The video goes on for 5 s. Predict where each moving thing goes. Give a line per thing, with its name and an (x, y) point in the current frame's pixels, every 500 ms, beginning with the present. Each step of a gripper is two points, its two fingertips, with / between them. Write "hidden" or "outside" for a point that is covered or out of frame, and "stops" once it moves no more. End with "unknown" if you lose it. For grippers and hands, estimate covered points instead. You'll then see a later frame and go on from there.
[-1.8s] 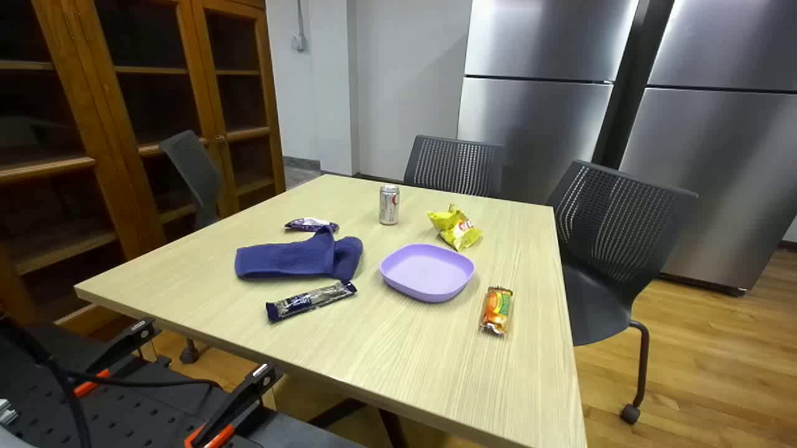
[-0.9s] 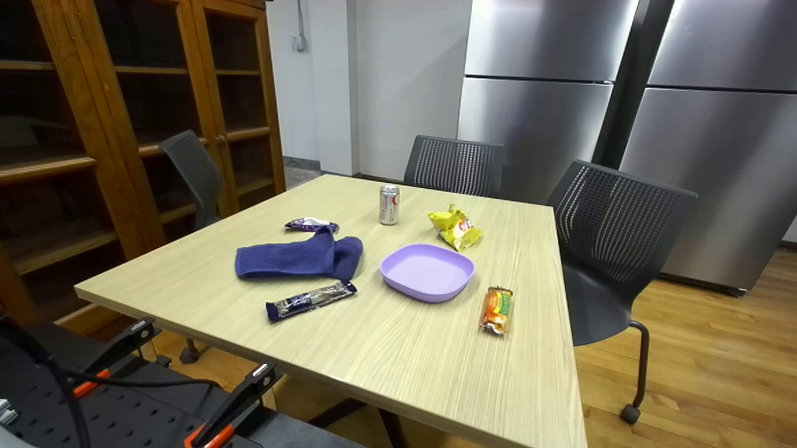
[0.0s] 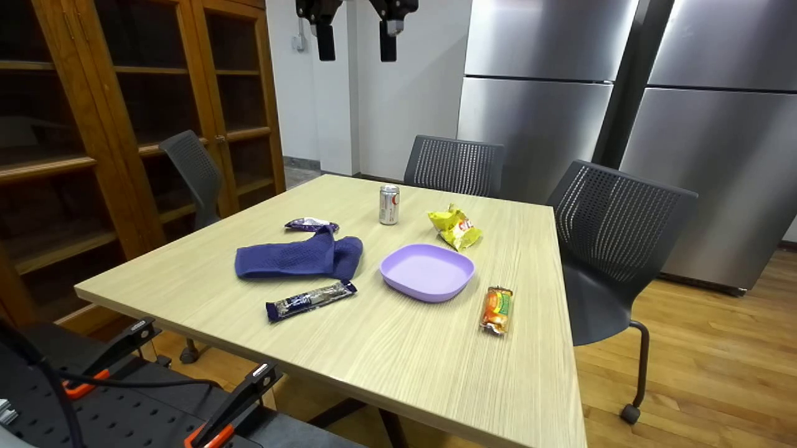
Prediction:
gripper: (390, 61)/(331, 61) (381, 80)/(327, 79) (356, 86)/(309, 84) (347, 83)/(303, 82) (350, 79)/(305, 78) (349, 81)/(305, 80) (350, 102)/(308, 99) (348, 124)/(312, 118) (339, 132)/(310, 125) (329, 149)/(305, 139) (321, 167)/(301, 156)

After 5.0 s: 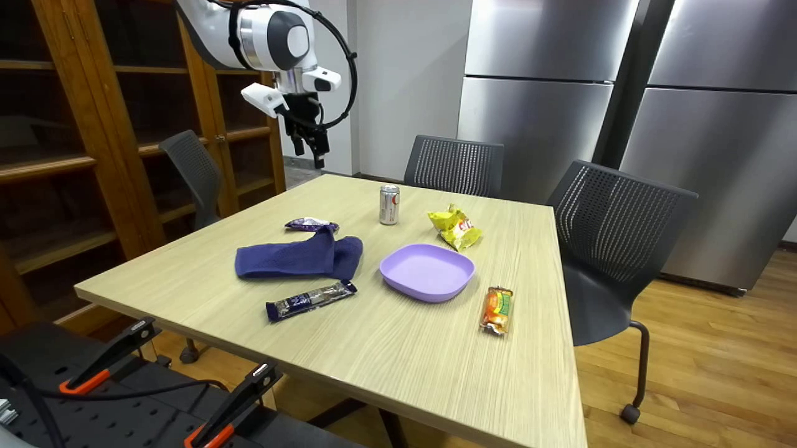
purple wrapped snack bar: (311, 225) (311, 225) (311, 225) (311, 225) (311, 225) (311, 225) (311, 225) (311, 224) (314, 213) (320, 197) (337, 196)
gripper: (321, 167)/(301, 156) (321, 178)/(303, 165) (319, 194)/(304, 180) (316, 213)/(305, 197) (317, 223)/(309, 207) (320, 227)/(313, 211) (321, 230)/(314, 214) (320, 229)/(316, 221) (319, 220)/(318, 217) (325, 198)/(324, 195) (340, 196)/(339, 193)

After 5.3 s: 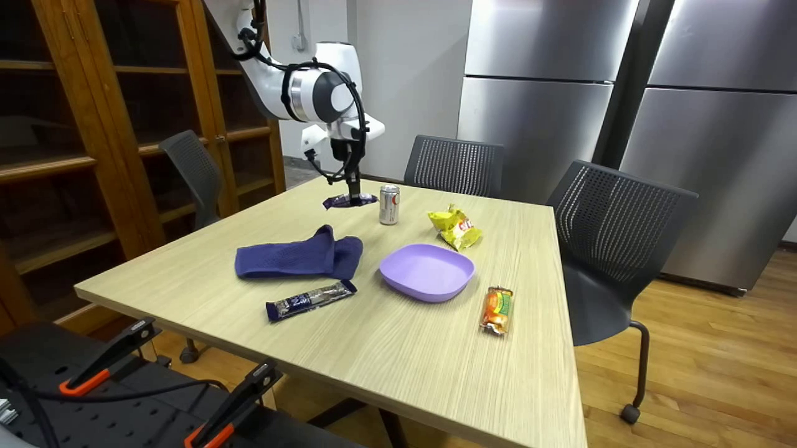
purple wrapped snack bar: (350, 200) (369, 210) (387, 219) (402, 228) (401, 239) (403, 250) (405, 254) stops
gripper: (356, 204)/(355, 201) (378, 215)/(377, 212) (394, 222)/(392, 220) (410, 231)/(406, 229) (408, 242)/(404, 240) (411, 255)/(406, 253) (413, 260)/(409, 258) (414, 257)/(410, 255) (414, 257)/(406, 254) (416, 254)/(392, 245) (420, 240)/(390, 230)

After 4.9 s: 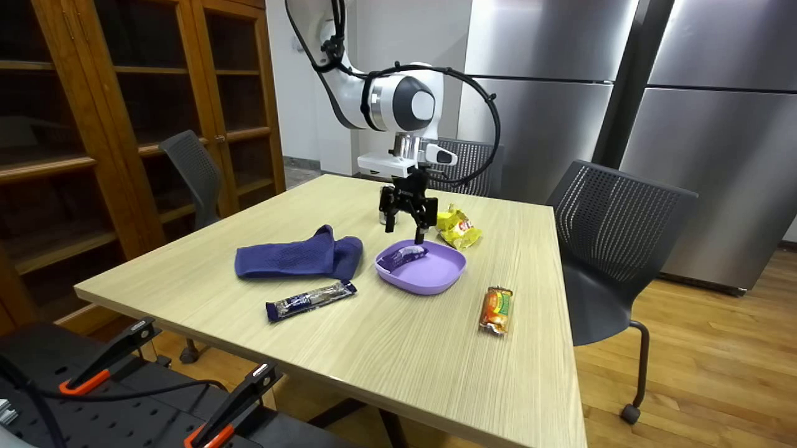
gripper: (419, 244)/(390, 234) (423, 234)/(393, 223) (435, 235)/(405, 223) (434, 237)/(404, 225) (435, 238)/(405, 226) (452, 241)/(421, 230) (477, 253)/(442, 241) (504, 273)/(463, 261) (519, 290)/(473, 280) (522, 300)/(476, 291) (521, 306)/(475, 296)

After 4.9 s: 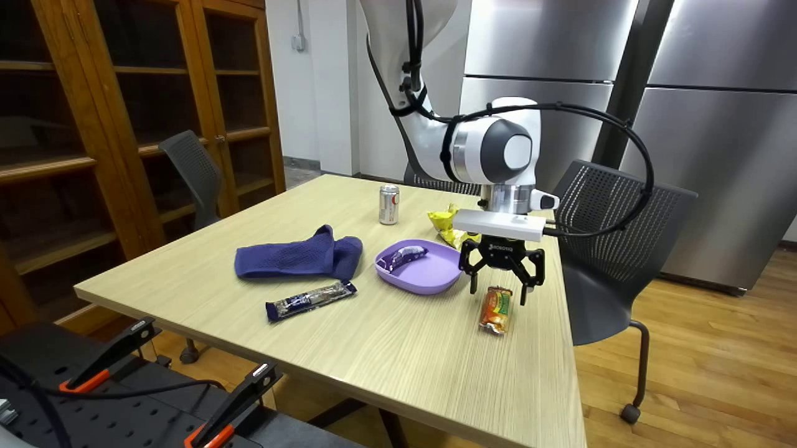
orange and green granola bar: (496, 310) (496, 310) (497, 309) (498, 302) (496, 285) (484, 270) (463, 259) (441, 252) (427, 250) (419, 251) (416, 252)
gripper: (522, 304)/(475, 295) (521, 308)/(476, 299) (510, 311)/(489, 307) (512, 307)/(492, 303) (510, 287)/(490, 283) (499, 271)/(479, 268) (476, 259)/(458, 257) (453, 253)/(435, 251) (436, 250)/(419, 249) (432, 252)/(415, 250) (428, 253)/(411, 251)

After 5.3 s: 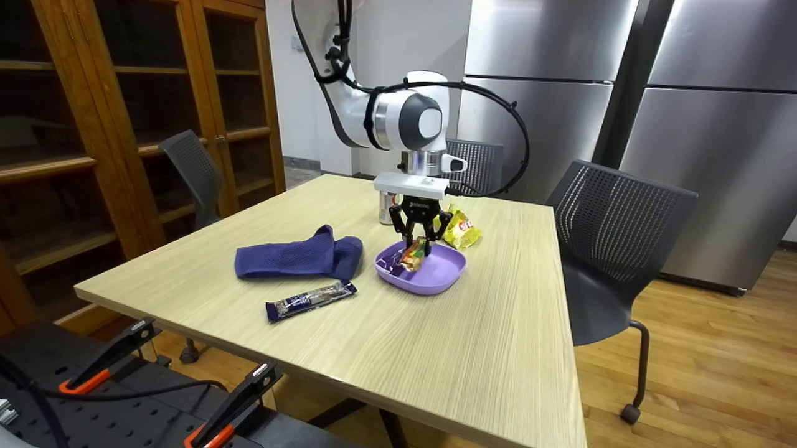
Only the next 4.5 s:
gripper: (427, 255)/(410, 252) (423, 261)/(407, 257) (428, 262)/(405, 257) (439, 260)/(404, 251) (443, 255)/(408, 247) (440, 251)/(405, 242) (424, 251)/(390, 239) (402, 254)/(368, 240) (376, 264)/(344, 249) (356, 274)/(327, 257)

